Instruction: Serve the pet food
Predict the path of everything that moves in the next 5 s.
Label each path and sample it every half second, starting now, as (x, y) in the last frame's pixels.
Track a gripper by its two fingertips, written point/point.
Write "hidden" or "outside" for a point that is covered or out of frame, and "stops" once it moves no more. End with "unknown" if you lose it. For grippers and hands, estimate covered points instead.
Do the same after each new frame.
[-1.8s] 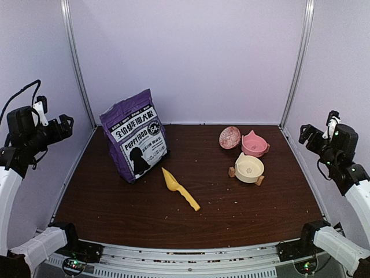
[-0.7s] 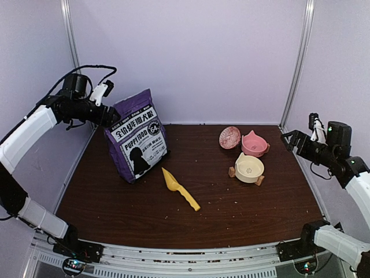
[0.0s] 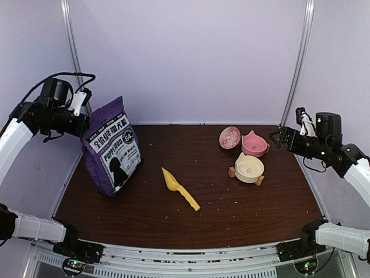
purple puppy food bag: (111, 148) (128, 165) (151, 179) (156, 178) (152, 177) (151, 176) (151, 176) (152, 176) (153, 177) (155, 181) (156, 181)
yellow plastic scoop: (179, 187) (179, 187) (185, 186) (198, 183) (202, 183) stops
robot's left gripper: (88, 126)/(89, 126) (107, 147)/(107, 147) (158, 172)/(158, 172) (140, 129)/(154, 136) (124, 123)/(136, 124) (129, 134)/(137, 135) (134, 135)/(138, 135) (138, 137)/(142, 137) (146, 139)/(148, 139) (159, 148)/(160, 148) (159, 147)/(159, 147)
robot's right gripper: (270, 135)/(287, 141) (247, 138)/(265, 142) (219, 147)/(237, 152) (210, 144)/(230, 149) (213, 143)/(234, 148) (212, 143)/(233, 148) (211, 144)/(232, 149) (211, 144)/(232, 149) (209, 145)/(231, 150) (196, 140)/(211, 145) (166, 149)/(176, 152)

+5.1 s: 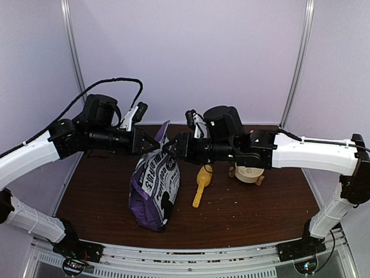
robot's left gripper: (159, 147)/(159, 147) (158, 146)/(158, 146) (156, 146)/(156, 146) (153, 144)/(153, 144) (150, 142)/(150, 142) (150, 140)/(150, 140) (149, 140)/(149, 140) (148, 140)/(148, 140) (147, 140)/(147, 140) stops
robot's right gripper: (164, 148)/(174, 152) (160, 145)/(167, 148) (158, 147)/(163, 149) (153, 145)/(154, 146) (152, 144)/(152, 144) (156, 151)/(156, 151) (162, 149)/(169, 150) (146, 141)/(159, 144) (143, 147)/(154, 148) (141, 149)/(148, 149) (143, 149)/(143, 149)

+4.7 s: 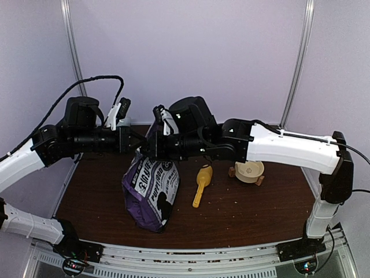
robot's left gripper: (146, 141)/(146, 141) (144, 141)/(144, 141) (143, 140)/(143, 140) (141, 141)/(141, 141) (140, 141)/(140, 141) (139, 142)/(139, 142) (128, 134)/(135, 133) (130, 132)/(142, 130) (135, 142)/(143, 140) (137, 146)/(143, 145) (139, 145)/(144, 144)
robot's right gripper: (143, 149)/(143, 149) (143, 150)/(143, 150) (144, 150)/(144, 150) (144, 150)/(144, 150) (144, 151)/(144, 151) (145, 152)/(145, 152) (147, 154)/(151, 155) (153, 144)/(164, 145) (153, 142)/(166, 144) stops

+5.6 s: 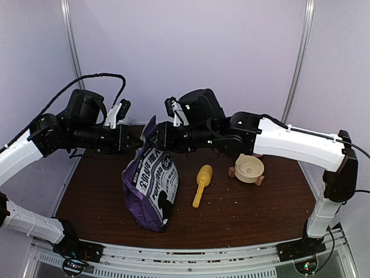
purple puppy food bag: (150, 177) (150, 177) (149, 177) (148, 177) (148, 178) (150, 178) (151, 176) (158, 177) (157, 176) (156, 176) (152, 170)
robot's left gripper: (141, 144)/(142, 144) (140, 144)/(140, 144) (139, 145)/(139, 145) (138, 146)/(138, 146) (137, 146)/(137, 146) (133, 143)/(133, 143) (124, 140)/(124, 140) (124, 130)/(134, 132) (128, 133)/(144, 135) (136, 143)/(143, 144) (128, 140)/(128, 140)
robot's right gripper: (149, 139)/(158, 141) (142, 138)/(150, 139) (139, 139)/(144, 140) (142, 141)/(142, 141) (144, 141)/(144, 141) (150, 149)/(150, 149) (163, 148)/(163, 148) (180, 141)/(188, 140) (163, 134)/(181, 135) (155, 143)/(161, 143) (167, 134)/(167, 134)

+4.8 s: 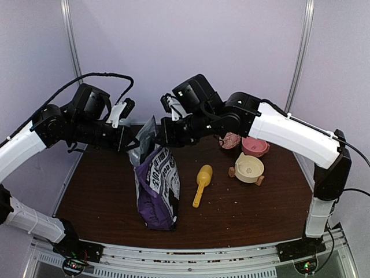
purple puppy food bag: (155, 175) (147, 162) stops
yellow plastic scoop: (202, 183) (202, 183) (202, 183) (202, 183) (202, 183) (202, 183) (202, 183) (203, 178) (206, 155) (196, 143) (191, 138)
robot's left gripper: (137, 144)/(138, 144) (122, 127)/(122, 128) (119, 125)/(127, 127) (79, 123)/(100, 125) (69, 138)/(91, 141) (70, 141)/(92, 144) (71, 142)/(93, 145) (72, 142)/(93, 146) (83, 139)/(101, 146) (127, 116)/(135, 131) (149, 116)/(151, 131)
robot's right gripper: (158, 139)/(158, 139) (175, 125)/(175, 125) (159, 123)/(172, 122) (194, 169)/(216, 168) (190, 191)/(206, 191) (193, 197)/(206, 197) (197, 198)/(206, 198) (200, 198)/(205, 198) (207, 177)/(213, 178) (205, 167)/(208, 169) (208, 162)/(207, 166)

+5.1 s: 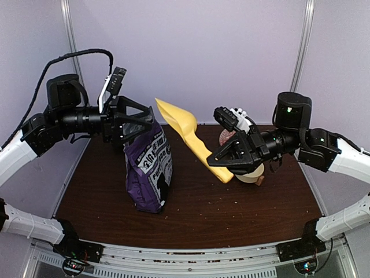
yellow plastic scoop: (191, 138) (188, 141) (187, 144) (190, 140) (185, 136) (180, 128) (177, 126) (176, 126) (175, 127) (174, 128) (179, 127)
robot's left gripper: (150, 112)/(151, 127) (156, 111)/(155, 119) (156, 110)/(156, 113) (156, 113)/(155, 114) (150, 117)/(150, 118) (145, 121)/(145, 121) (145, 122)/(145, 121) (144, 123)/(144, 122) (142, 124)/(142, 123) (142, 124)/(142, 124) (127, 123)/(134, 117)
robot's right gripper: (208, 163)/(207, 167) (208, 167)/(205, 171) (207, 170)/(205, 174) (210, 167)/(204, 176) (230, 139)/(228, 146) (212, 137)/(217, 139) (207, 132)/(209, 134) (205, 130)/(207, 132) (205, 128)/(207, 129) (201, 133)/(202, 134) (208, 130)/(209, 130)

